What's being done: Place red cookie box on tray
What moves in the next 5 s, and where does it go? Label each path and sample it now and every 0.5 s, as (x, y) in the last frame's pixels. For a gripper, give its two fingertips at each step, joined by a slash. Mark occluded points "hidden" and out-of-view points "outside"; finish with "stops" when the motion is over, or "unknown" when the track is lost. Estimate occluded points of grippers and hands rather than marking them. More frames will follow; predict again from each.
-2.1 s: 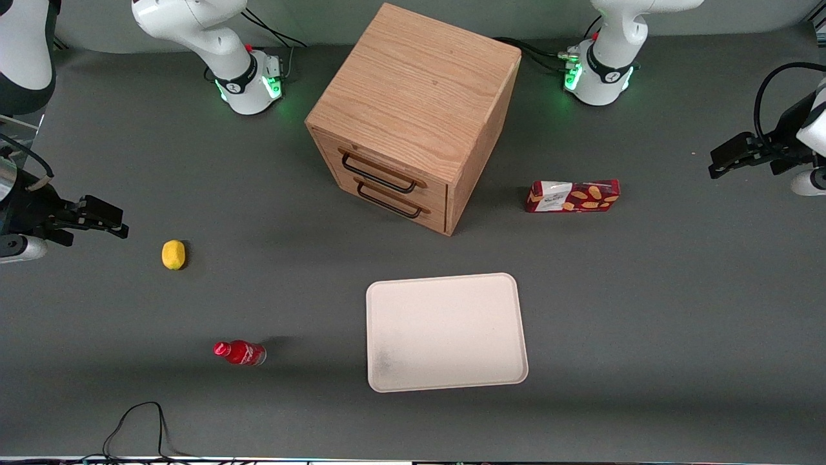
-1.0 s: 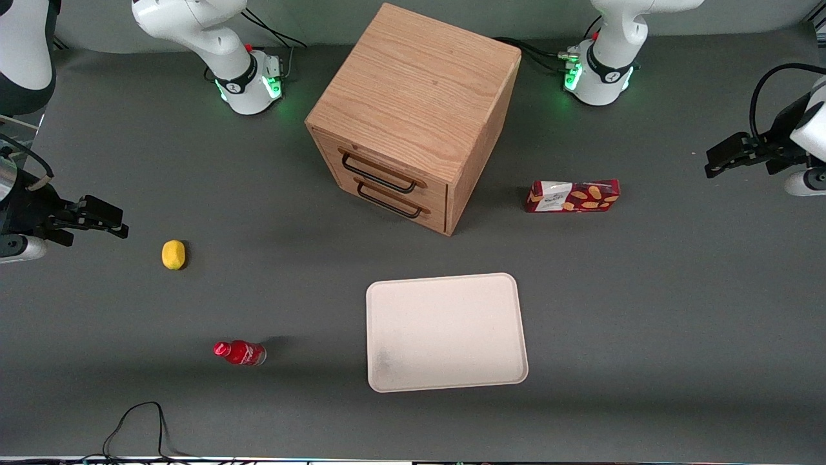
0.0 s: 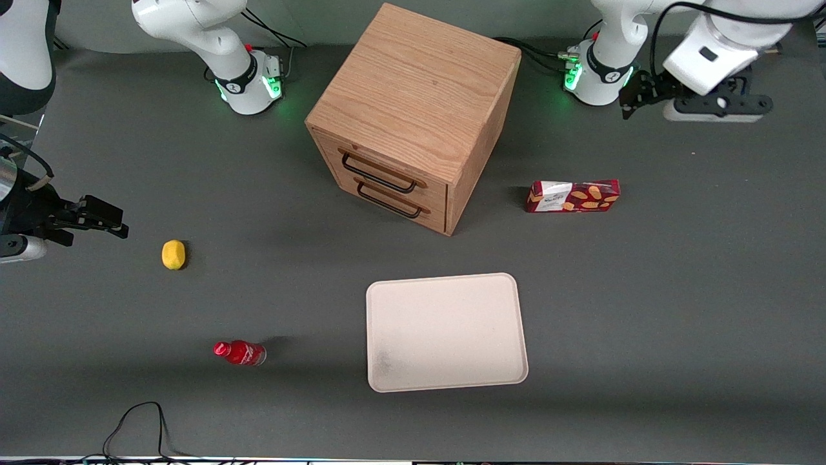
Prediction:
gripper: (626, 115)/(676, 115) (615, 98)/(665, 95) (622, 119)/(653, 89) (638, 135)/(628, 94) (616, 163)/(604, 124) (591, 186)/(583, 151) (579, 197)/(572, 165) (571, 204)/(565, 173) (568, 205)/(564, 175) (568, 195)/(567, 189) (572, 193)/(572, 192)

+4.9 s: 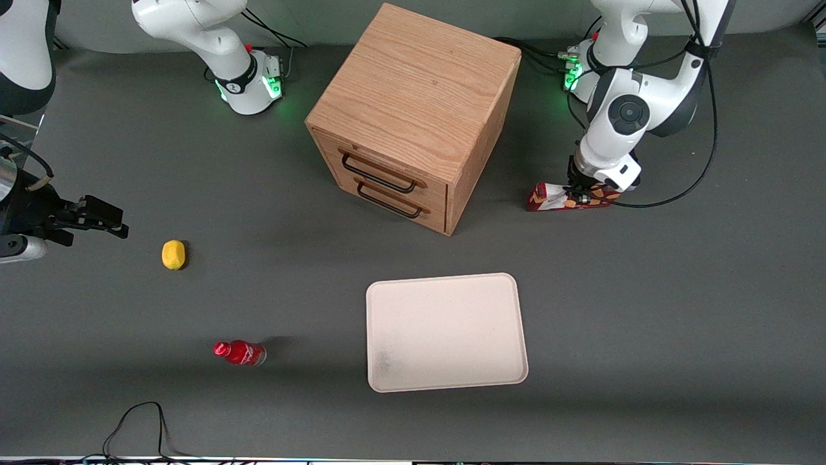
red cookie box: (576, 196) (599, 191) (648, 168) (670, 163) (652, 210) (604, 244) (557, 278) (536, 292) (520, 312) (508, 324) (505, 325)
gripper: (570, 193)/(570, 192) (598, 186)/(598, 185) (643, 163)/(642, 161) (662, 154)/(661, 152) (644, 213)/(644, 211) (591, 253)/(593, 252) (546, 274)/(548, 274) (537, 278)/(539, 278) (519, 303)/(521, 303) (508, 317)/(510, 317) (504, 320)/(506, 320)

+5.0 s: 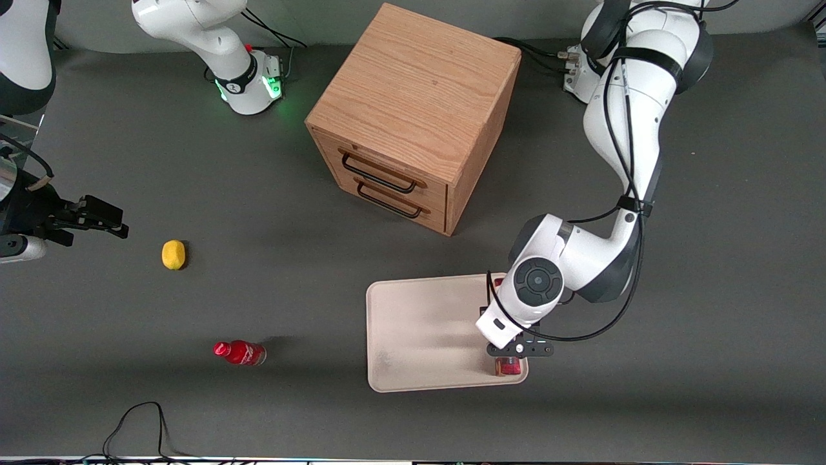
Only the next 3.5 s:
gripper: (505, 319)/(506, 319) (493, 322)/(516, 322) (500, 308)/(542, 304) (539, 257)/(592, 251) (607, 224)/(667, 224) (684, 214)/(743, 214) (714, 194)/(775, 191) (717, 178)/(776, 176)

